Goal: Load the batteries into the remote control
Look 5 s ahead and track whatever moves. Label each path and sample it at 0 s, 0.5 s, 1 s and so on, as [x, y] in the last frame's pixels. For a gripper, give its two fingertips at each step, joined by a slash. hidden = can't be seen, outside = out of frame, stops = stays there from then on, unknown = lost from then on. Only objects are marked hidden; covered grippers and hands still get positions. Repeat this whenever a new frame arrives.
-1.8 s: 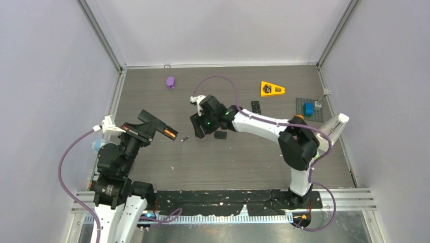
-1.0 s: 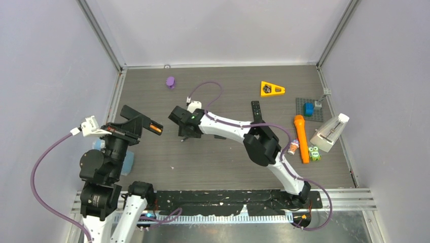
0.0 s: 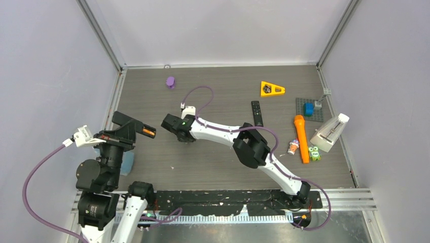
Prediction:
black remote control with battery compartment: [134, 125] [144, 126] [175, 124] [189, 120] [189, 121] [189, 122] [189, 122] [188, 122] [184, 117] [181, 113] [180, 112]
small black and orange battery: hidden hidden [210, 124] [206, 133] [203, 133] [200, 132] [198, 132] hidden [190, 119] stops
robot's left gripper: [132, 119]/[133, 118] [143, 120]/[144, 120] [178, 118]/[179, 117] [188, 114]/[188, 113] [189, 115]/[189, 115] [189, 116]/[188, 115] [188, 116]/[188, 115] [187, 116]/[187, 115] [182, 110]/[181, 109] [178, 107]/[177, 106] [177, 106]/[176, 105]
robot's right gripper: [186, 138]/[190, 139] [195, 139]/[197, 139] [210, 117]/[211, 116] [204, 129]/[205, 127] [201, 130]/[203, 128] [199, 130]/[200, 129] [198, 131]/[201, 128] [193, 131]/[202, 124] [198, 119]/[207, 115] [196, 113]/[202, 111] [195, 115]/[198, 114]

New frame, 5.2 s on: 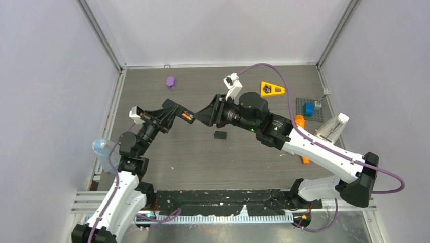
black remote control with battery compartment: [179, 111] [179, 111] [179, 111] [179, 111] [179, 111] [179, 111] [181, 111] [181, 111] [179, 112] [178, 117] [179, 125]
small black and orange battery: [188, 116] [188, 116] [188, 116] [188, 116] [188, 116] [190, 116] [191, 118] [191, 119] [190, 120] [189, 125] [189, 133]
robot's left gripper: [177, 106]/[176, 105] [177, 106]/[176, 105] [177, 106]/[176, 105] [177, 106]/[176, 105] [177, 106]/[176, 105] [177, 104]/[176, 103] [179, 105]/[178, 104] [179, 105]/[178, 104] [179, 105]/[178, 104] [177, 113]/[177, 112] [177, 121]/[177, 120]
robot's right gripper: [194, 115]/[199, 115] [194, 115]/[200, 114] [193, 116]/[199, 115] [194, 115]/[200, 115] [195, 114]/[201, 114] [198, 113]/[207, 113] [196, 113]/[204, 113] [194, 119]/[197, 120] [192, 119]/[201, 121] [216, 117]/[227, 115] [225, 138]/[233, 130]

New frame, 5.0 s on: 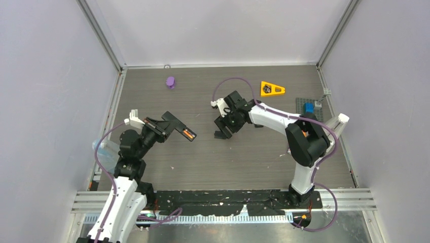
black battery cover: [220, 135] [220, 135] [220, 135] [219, 132] [209, 131] [195, 132] [187, 132] stops
robot's right gripper: [225, 137]/[233, 129] [221, 138]/[228, 128] [221, 136]/[225, 130] [220, 134]/[225, 129] [216, 129]/[222, 124] [191, 127]/[198, 121] [188, 134]/[194, 129] stops

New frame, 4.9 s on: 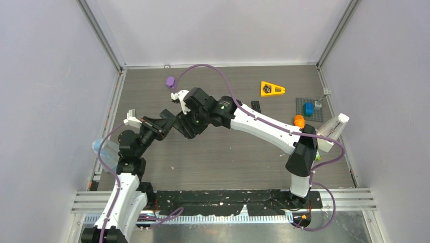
black remote control with battery compartment: [176, 124] [176, 124] [176, 124] [176, 124] [180, 125] [186, 122] [189, 124] [189, 127] [192, 124] [221, 115] [244, 117]
black battery cover: [187, 133] [187, 134] [187, 134] [187, 134] [190, 135] [195, 134] [196, 138] [197, 142] [199, 138] [224, 126] [248, 126]
robot's left gripper: [175, 118]/[175, 118] [176, 119]/[176, 118] [175, 119]/[175, 118] [177, 119]/[177, 118] [180, 120]/[180, 120] [185, 116]/[185, 115] [190, 120]/[190, 120] [190, 121]/[190, 121] [189, 119]/[190, 124] [175, 128]/[186, 125] [172, 131]/[184, 127]
robot's right gripper: [186, 136]/[192, 130] [186, 136]/[192, 130] [185, 136]/[191, 129] [185, 136]/[191, 130] [187, 136]/[194, 131] [196, 128]/[208, 119] [196, 131]/[202, 122] [190, 136]/[191, 129] [189, 134]/[190, 132] [222, 120]/[225, 120] [248, 119]/[250, 118]

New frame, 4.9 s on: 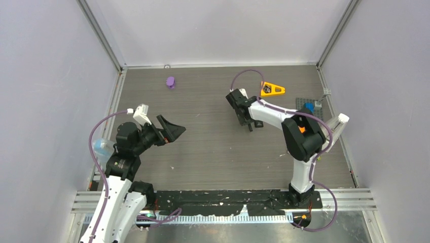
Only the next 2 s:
robot's left gripper: [172, 131]/[184, 127] [171, 131]/[184, 127] [166, 131]/[181, 126] [155, 136]/[171, 133] [145, 143]/[163, 140]
robot's right gripper: [248, 122]/[250, 121] [243, 120]/[251, 117] [243, 117]/[254, 115] [288, 109]/[311, 115] [335, 116]/[355, 130]

